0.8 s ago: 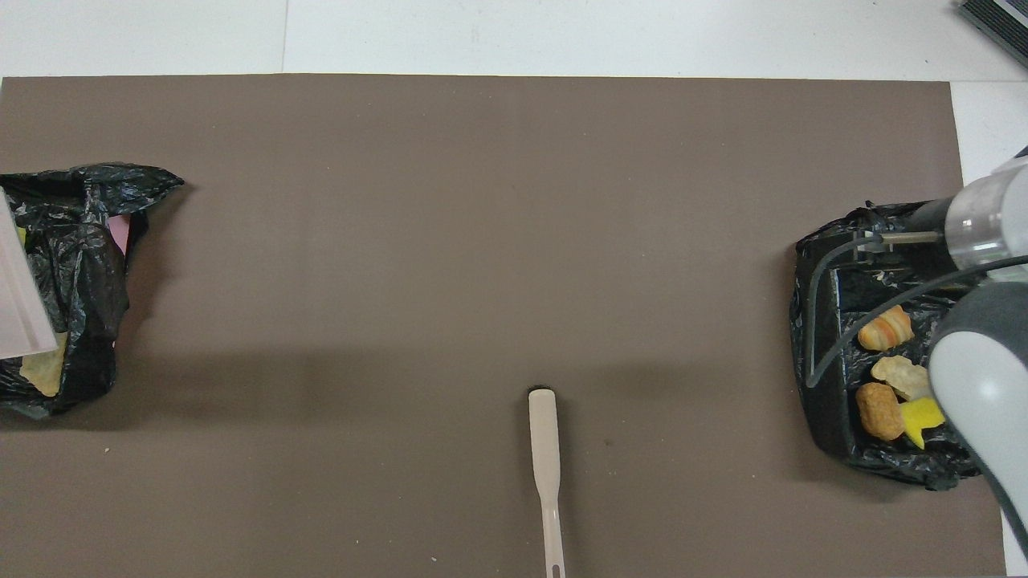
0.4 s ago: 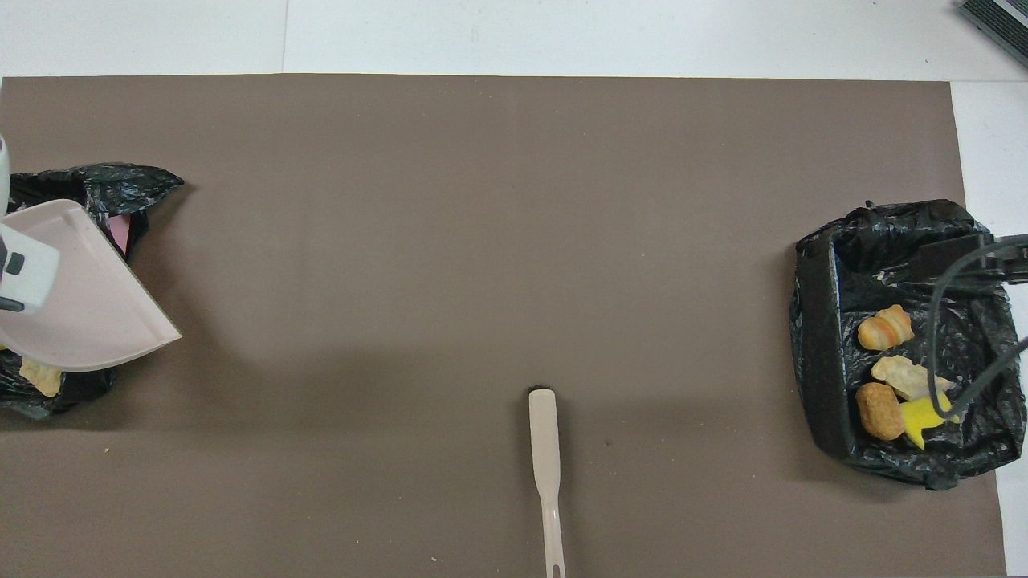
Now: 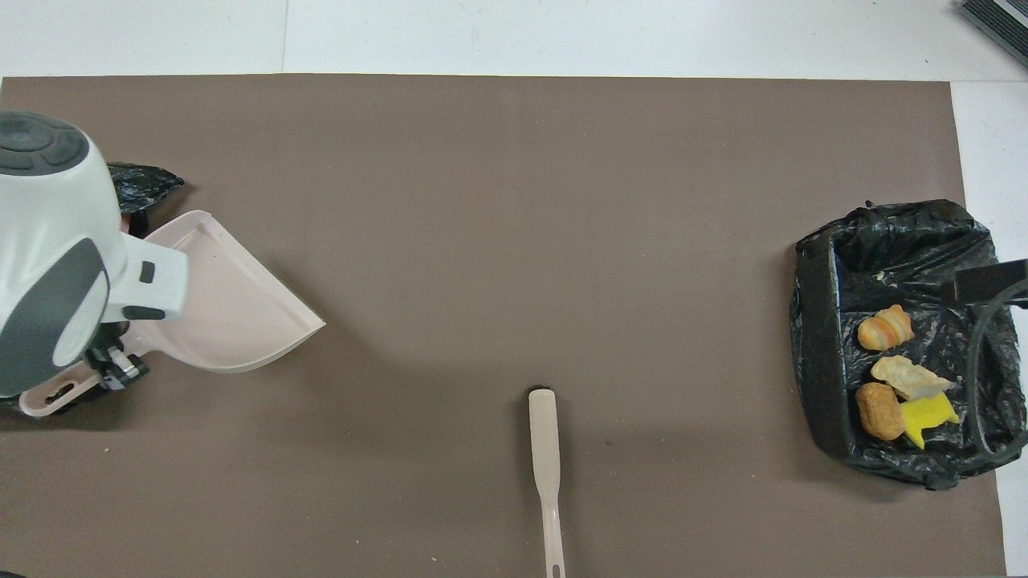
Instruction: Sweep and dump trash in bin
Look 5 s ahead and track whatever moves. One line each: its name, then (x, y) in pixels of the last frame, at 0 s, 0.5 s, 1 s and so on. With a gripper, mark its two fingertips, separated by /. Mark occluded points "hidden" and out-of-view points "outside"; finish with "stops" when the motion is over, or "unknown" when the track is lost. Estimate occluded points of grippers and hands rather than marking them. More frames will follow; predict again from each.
beige plastic dustpan: (204, 308) (375, 316) (452, 288) (513, 268) (535, 271) stops
robot's left gripper: (105, 377)/(87, 359) (317, 401)/(295, 390) (437, 371)/(415, 365) (495, 342)/(474, 339) (540, 342)/(515, 340) (511, 286)/(447, 289) (396, 228)/(332, 244) (292, 201)/(224, 212) (194, 214)/(121, 211) (154, 241)/(75, 236) (96, 257)/(15, 256)

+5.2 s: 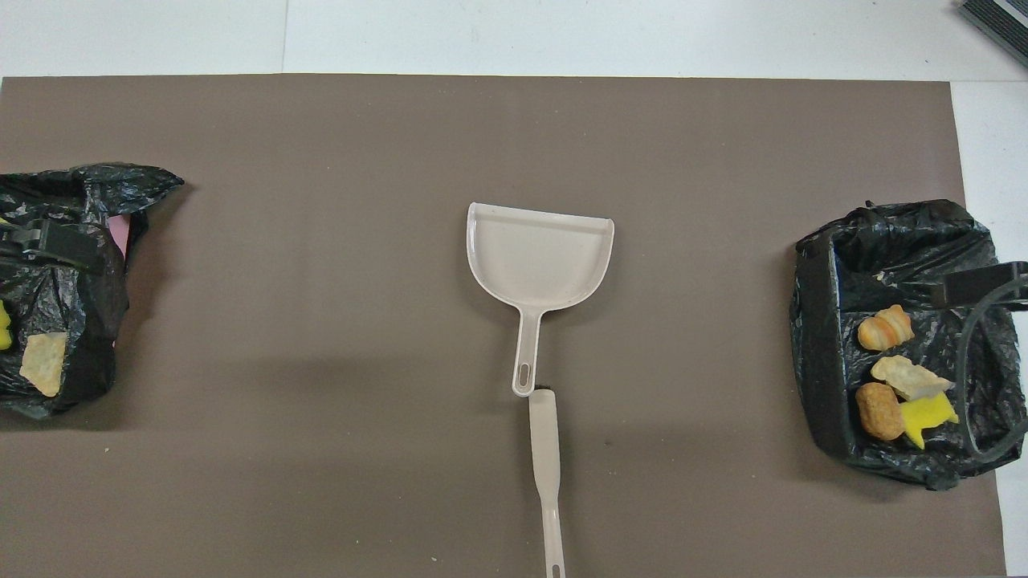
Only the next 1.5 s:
robot's left gripper: (93, 264)/(7, 266) (92, 279)/(3, 272) (85, 282)/outside (81, 298)/outside

